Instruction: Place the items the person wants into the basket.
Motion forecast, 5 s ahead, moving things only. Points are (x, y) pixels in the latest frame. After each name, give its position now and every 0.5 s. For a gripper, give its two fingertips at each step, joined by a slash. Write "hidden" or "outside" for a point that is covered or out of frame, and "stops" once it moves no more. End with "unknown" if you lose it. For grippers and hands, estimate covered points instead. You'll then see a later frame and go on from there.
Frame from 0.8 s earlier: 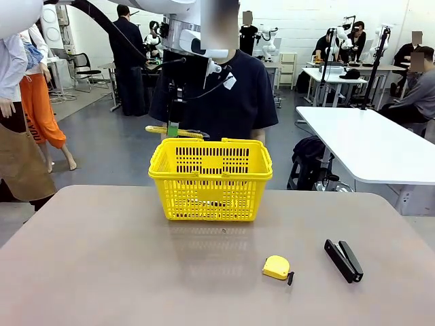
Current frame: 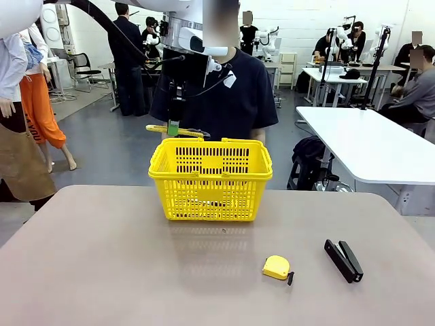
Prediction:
yellow utility knife: (177, 131) (180, 138) (189, 143) (194, 157) (199, 176) (203, 204) stops
robot's left gripper: (173, 134)/(173, 131) (175, 141)/(176, 138) (184, 146)/(185, 143) (188, 157)/(190, 154) (192, 173)/(193, 170) (190, 175)/(192, 169) (189, 174)/(193, 165) (189, 172)/(192, 162) (175, 136)/(179, 129) (148, 115)/(150, 110) (114, 138)/(110, 128)

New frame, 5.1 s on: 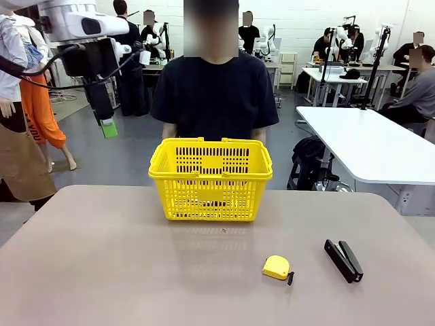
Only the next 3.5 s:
robot's left gripper: (112, 137)/(106, 127) (111, 140)/(101, 131) (112, 141)/(102, 132) (112, 140)/(101, 132) (33, 144)/(48, 130) outside outside outside

